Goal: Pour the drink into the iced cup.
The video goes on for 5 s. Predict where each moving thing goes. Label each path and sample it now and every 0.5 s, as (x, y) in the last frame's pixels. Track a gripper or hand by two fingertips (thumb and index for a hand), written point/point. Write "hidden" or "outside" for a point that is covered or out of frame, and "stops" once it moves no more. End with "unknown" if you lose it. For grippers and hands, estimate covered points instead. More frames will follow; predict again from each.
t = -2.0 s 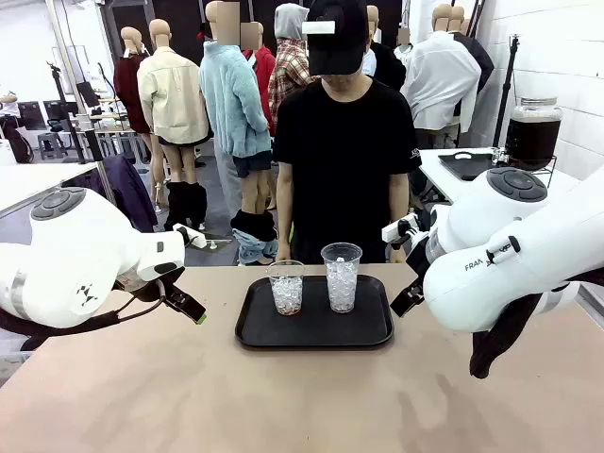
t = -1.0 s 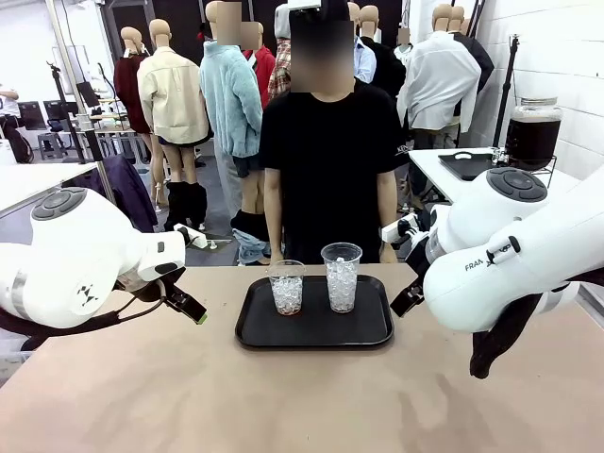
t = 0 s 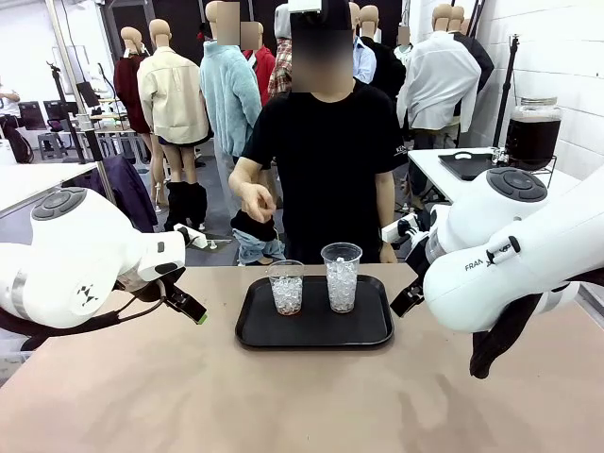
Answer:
hand on the left: (274, 208)/(261, 220) (277, 215)/(267, 235) (278, 222)/(270, 246) (272, 222)/(264, 246) (273, 220)/(265, 245) (277, 219)/(269, 243) (282, 217)/(274, 241) (285, 213)/(276, 238) stops
robot's left gripper: (202, 320)/(174, 302) (202, 320)/(174, 302) (202, 320)/(174, 302) (202, 320)/(174, 302) (202, 320)/(174, 302) (206, 322)/(180, 303) (236, 297)/(226, 274) (227, 309)/(223, 286) (230, 299)/(226, 279) (250, 288)/(249, 269) (257, 293)/(257, 272)

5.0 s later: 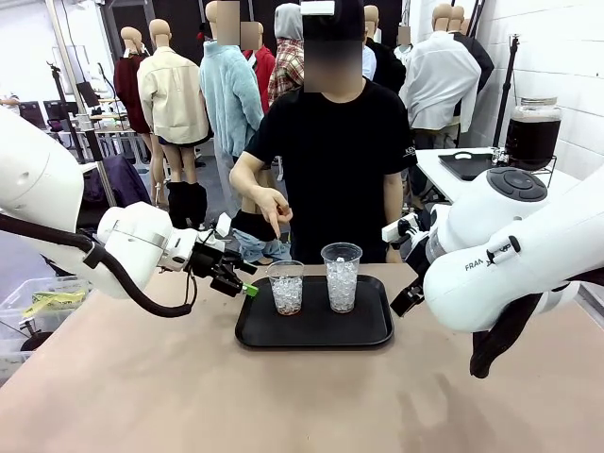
hand on the left: (287, 211)/(279, 237) (288, 211)/(280, 237) (289, 212)/(280, 238) (288, 212)/(279, 239) (289, 212)/(281, 239) (290, 213)/(282, 240) (291, 213)/(282, 241) (291, 213)/(283, 242) (292, 215)/(286, 239) (294, 233)/(288, 249) (292, 260)/(286, 268)
robot's left gripper: (257, 293)/(257, 272) (266, 296)/(266, 276) (273, 293)/(273, 275) (279, 295)/(281, 277) (283, 299)/(286, 281) (285, 298)/(289, 280) (289, 301)/(294, 283) (292, 302)/(298, 284) (294, 303)/(299, 286) stops

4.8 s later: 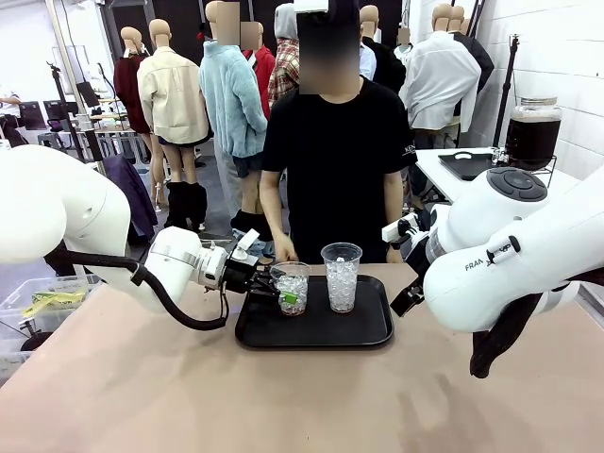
small clear plastic cup with ice: (291, 289) (287, 285) (286, 285) (283, 262) (281, 240) (283, 235) (284, 234) (284, 233) (283, 231) (299, 224) (269, 209)
hand on the left: (295, 260)/(288, 267) (288, 262)/(282, 270) (283, 263)/(278, 272) (285, 255)/(279, 265) (291, 241)/(281, 260) (300, 240)/(284, 263) (302, 243)/(288, 264) (301, 240)/(290, 262) (303, 237)/(295, 255) (316, 227)/(311, 246) (285, 213)/(274, 224)
robot's left gripper: (298, 301)/(302, 290) (294, 299)/(298, 287) (292, 299)/(296, 287) (290, 280)/(293, 268) (290, 248)/(291, 238) (291, 246)/(292, 236) (291, 246)/(292, 236) (290, 244)/(291, 235) (288, 247)/(289, 232) (281, 250)/(280, 234) (263, 282)/(261, 265)

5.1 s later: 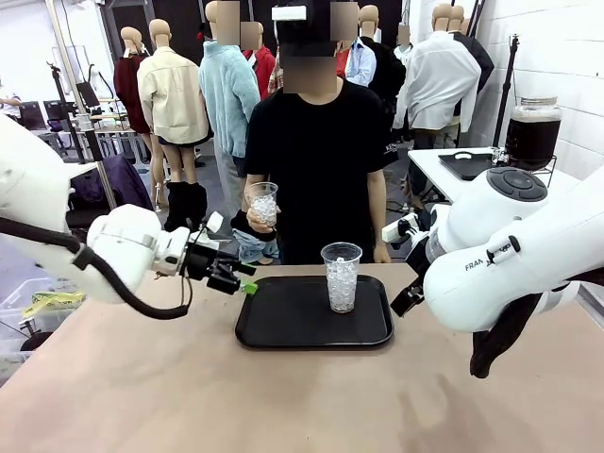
small clear plastic cup with ice: (262, 207) (258, 208) (260, 209) (277, 206) (357, 185) (429, 176) (471, 170) (473, 178) (478, 181) hidden hidden
hand on the left: (279, 210)/(266, 220) (274, 212)/(260, 222) (276, 214)/(261, 224) (293, 210)/(277, 219) (351, 187)/(362, 193) (425, 173)/(438, 176) (467, 169)/(482, 171) (466, 179)/(484, 182) (473, 177)/(489, 178) (498, 144)/(505, 149) (504, 143)/(511, 147)
hand on the right: (376, 261)/(383, 268) (377, 260)/(385, 265) (376, 260)/(384, 264) (378, 259)/(386, 262) (385, 238)/(389, 247) outside outside (459, 174)/(465, 177) (467, 173)/(474, 176) (465, 179)/(474, 184) outside
robot's left gripper: (257, 290)/(256, 272) (234, 300)/(237, 279) (236, 302)/(238, 281) (236, 302)/(238, 281) (236, 302)/(238, 281) (236, 302)/(238, 281) (236, 302)/(238, 281) (227, 304)/(228, 280) (158, 312)/(147, 284) (139, 284)/(113, 263) (156, 280)/(127, 263)

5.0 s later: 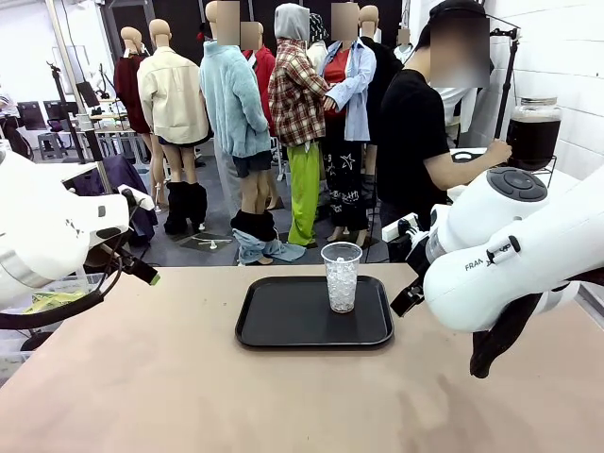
small clear plastic cup with ice: hidden hidden hidden hidden hidden hidden hidden hidden (470, 174) (474, 158) (477, 161)
hand on the left: (504, 143)/(511, 147) (505, 142)/(511, 147) (505, 142)/(512, 147) (505, 142)/(512, 147) (505, 142)/(512, 147) (505, 142)/(512, 147) (497, 146)/(505, 149) (493, 146)/(502, 149) (478, 166)/(489, 165) (468, 171)/(477, 171) (467, 171)/(473, 174)
hand on the right: outside outside outside outside outside outside outside outside (462, 170)/(469, 163) (475, 156)/(475, 149) outside

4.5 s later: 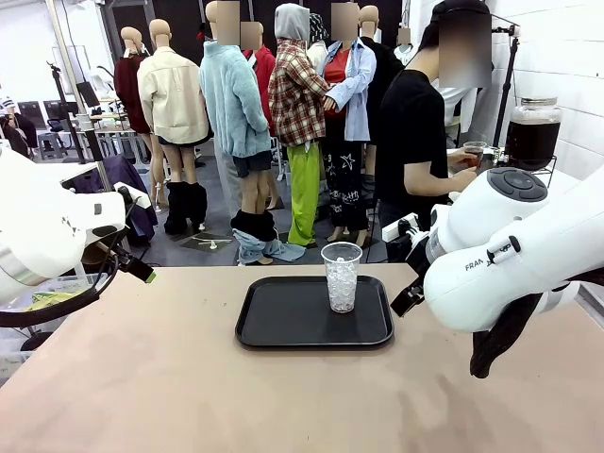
hand on the left: (468, 171)/(477, 171) (467, 171)/(473, 174) (467, 172)/(470, 177) (446, 177)/(446, 183) (395, 189)/(392, 193) (351, 202)/(345, 204) (332, 214)/(327, 217) (309, 224)/(304, 226) (296, 228)/(290, 231) (300, 228)/(294, 232) (310, 228)/(305, 232)
hand on the right: (475, 156)/(475, 149) outside outside outside outside (401, 233)/(405, 242) (402, 249)/(406, 259) (393, 258)/(398, 267) (389, 261)/(395, 269) (391, 256)/(395, 265) (394, 248)/(395, 257)

